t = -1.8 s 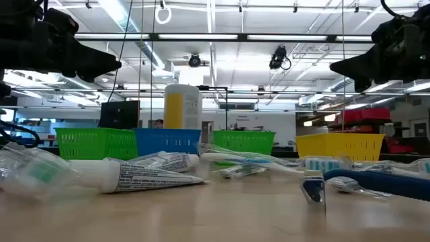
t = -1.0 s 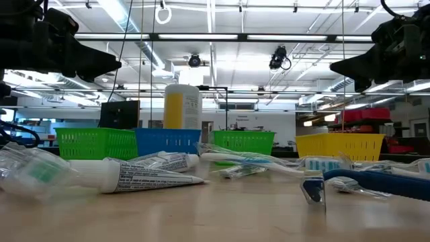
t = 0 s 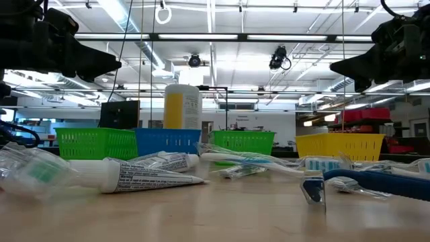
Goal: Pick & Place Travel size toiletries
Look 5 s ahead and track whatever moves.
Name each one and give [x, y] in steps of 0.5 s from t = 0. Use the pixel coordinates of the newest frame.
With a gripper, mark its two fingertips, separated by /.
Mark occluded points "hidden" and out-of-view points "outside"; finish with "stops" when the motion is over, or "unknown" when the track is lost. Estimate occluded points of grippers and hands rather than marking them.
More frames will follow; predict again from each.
robot's left gripper: [121, 66]/[115, 61] [121, 66]/[115, 61] [122, 56]/[117, 49] [121, 54]/[117, 43] [119, 39]/[111, 25] [131, 25]/[126, 12] [144, 11]/outside [142, 31]/[140, 20] [141, 35]/[142, 26] stops
robot's right gripper: [331, 69]/[331, 69] [331, 69]/[331, 69] [331, 69]/[331, 69] [331, 63]/[331, 63] [334, 35]/[334, 35] outside outside [315, 33]/[313, 42] [392, 97]/[389, 105] [377, 139]/[379, 141] [384, 162]/[386, 163]

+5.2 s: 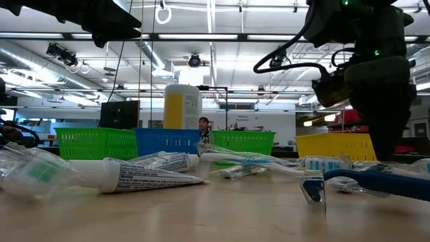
wrapped grey-handled toothbrush: [378, 167] [378, 167] [379, 168] [378, 152] [372, 110] [331, 93] [324, 115] [326, 128] [329, 141] stops
robot's left gripper: [141, 35]/[142, 26] [141, 35]/[142, 27] [141, 36]/[141, 27] [141, 36]/[141, 27] [141, 36]/[141, 27] [141, 36]/[141, 26] [141, 35]/[141, 26] [141, 35]/[141, 26] [141, 35]/[141, 26] [138, 45]/[137, 36] [141, 58]/[140, 51]
robot's right gripper: [383, 161]/[385, 163] [369, 166]/[377, 167] [374, 179]/[378, 178] [379, 171]/[382, 171] [353, 114]/[356, 117] [314, 90]/[316, 91] [319, 115]/[321, 114] [322, 134]/[324, 134] [318, 136]/[323, 134] [287, 100]/[292, 104] [283, 81]/[284, 89]

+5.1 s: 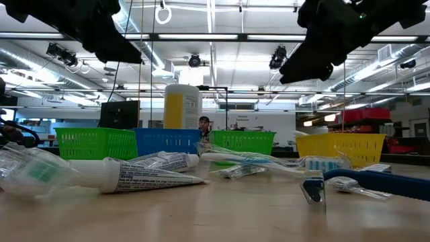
wrapped white and blue toothbrush: [274, 162] [274, 162] [274, 162] [271, 162] [269, 161] [266, 161] [286, 140] [307, 120] [327, 100] [336, 129] [336, 140]
robot's left gripper: [142, 64]/[141, 58] [146, 64]/[147, 59] [147, 63]/[148, 57] [147, 63]/[147, 57] [147, 63]/[147, 57] [147, 63]/[147, 57] [147, 63]/[147, 57] [147, 62]/[148, 56] [147, 62]/[148, 56] [149, 59]/[150, 53] [149, 59]/[150, 53]
robot's right gripper: [280, 73]/[280, 82] [270, 81]/[268, 95] [264, 102]/[262, 114] [274, 168]/[272, 168] [271, 177]/[271, 176] [272, 178]/[272, 177] [283, 121]/[282, 122] [303, 81]/[304, 82] [326, 104]/[328, 103] [331, 136]/[333, 134] [335, 146]/[336, 145]

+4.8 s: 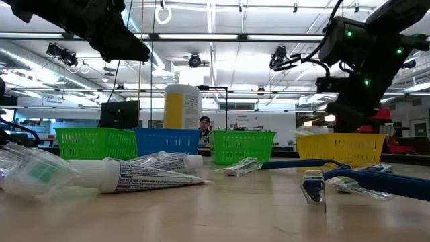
robot's left gripper: [149, 59]/[150, 53] [149, 59]/[150, 53] [149, 59]/[150, 53] [144, 66]/[146, 59] [130, 85]/[133, 78] [118, 77]/[120, 70] [76, 93]/[82, 86] [3, 96]/[17, 87] outside outside outside
robot's right gripper: [335, 143]/[337, 142] [332, 147]/[335, 145] [330, 148]/[336, 144] [328, 138]/[334, 134] [303, 112]/[310, 111] [293, 106]/[301, 106] [294, 106]/[300, 106] [292, 105]/[299, 105] [286, 101]/[293, 102] stops

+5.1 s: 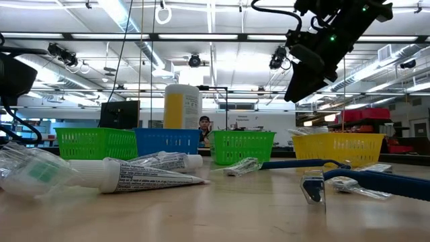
wrapped red toothbrush: hidden hidden hidden hidden hidden [123, 80] [192, 56] [228, 31] [232, 26] [231, 26] [234, 32]
robot's left gripper: outside outside outside outside [68, 86]/[68, 86] [155, 78]/[155, 77] [216, 49]/[216, 48] [241, 11]/[241, 10] [242, 8]/[242, 7] [241, 10]/[242, 9] [238, 19]/[239, 16]
robot's right gripper: [286, 100]/[293, 101] [284, 99]/[291, 100] [283, 99]/[291, 100] [282, 97]/[289, 99] [266, 79]/[267, 84] [260, 60]/[256, 68] [247, 42]/[244, 51] [227, 28]/[227, 41] [219, 25]/[219, 32] [219, 30]/[220, 31] [222, 37]/[222, 39]

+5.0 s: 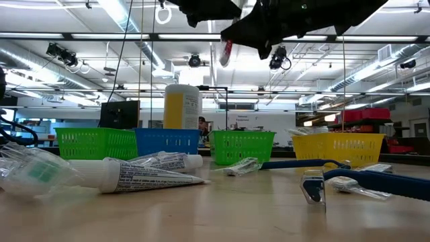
wrapped red toothbrush: [232, 31] [260, 53] [286, 77] [311, 102] [321, 123] [314, 136] stops
robot's left gripper: [238, 18]/[239, 15] [227, 39]/[231, 34] [226, 40]/[230, 35] [225, 42]/[228, 38] [223, 45]/[227, 41] [222, 46]/[226, 42] [222, 46]/[225, 42] [214, 42]/[217, 38] [180, 47]/[182, 41] [149, 65]/[136, 55] [122, 85]/[99, 65]
robot's right gripper: [221, 36]/[221, 38] [246, 57]/[246, 58] [301, 112]/[302, 113] [322, 123]/[322, 124] [327, 135]/[328, 135] [328, 136]/[330, 137] [330, 136]/[333, 138] [333, 121]/[334, 123] [331, 119]/[332, 121] [308, 109]/[308, 113] [292, 101]/[293, 107]

